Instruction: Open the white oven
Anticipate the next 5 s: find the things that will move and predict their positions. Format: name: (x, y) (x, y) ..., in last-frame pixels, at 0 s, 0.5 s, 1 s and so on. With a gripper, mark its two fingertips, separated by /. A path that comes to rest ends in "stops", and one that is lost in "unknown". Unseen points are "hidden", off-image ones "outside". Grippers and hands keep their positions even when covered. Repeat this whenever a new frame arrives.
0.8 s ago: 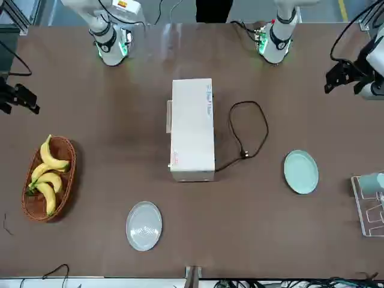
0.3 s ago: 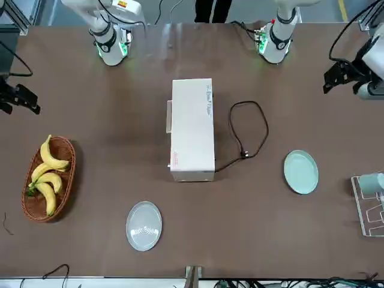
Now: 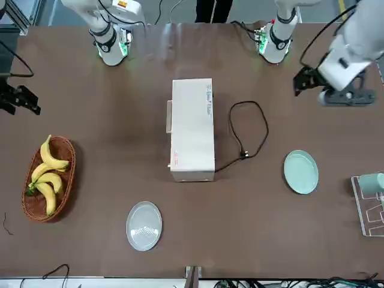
white oven door: (170, 124) (170, 124) (170, 124) (170, 124) (170, 124) (170, 124) (170, 124) (166, 124) (161, 130) (159, 134) (159, 134)
left gripper: (40, 113)/(14, 113) (67, 142)/(46, 146) (137, 133)/(122, 142) (161, 118)/(150, 127) (164, 112)/(153, 121) (168, 113)/(159, 121) (169, 114)/(165, 118) (162, 116)/(160, 119) (147, 125)/(143, 132) (119, 134)/(108, 145) (82, 142)/(63, 155)
right gripper: (296, 95)/(323, 97) (257, 108)/(272, 114) (216, 114)/(224, 122) (199, 111)/(205, 119) (194, 111)/(199, 119) (194, 111)/(199, 119) (194, 111)/(199, 119) (194, 111)/(199, 119) (194, 111)/(199, 119) (209, 116)/(218, 123) (233, 124)/(249, 130)

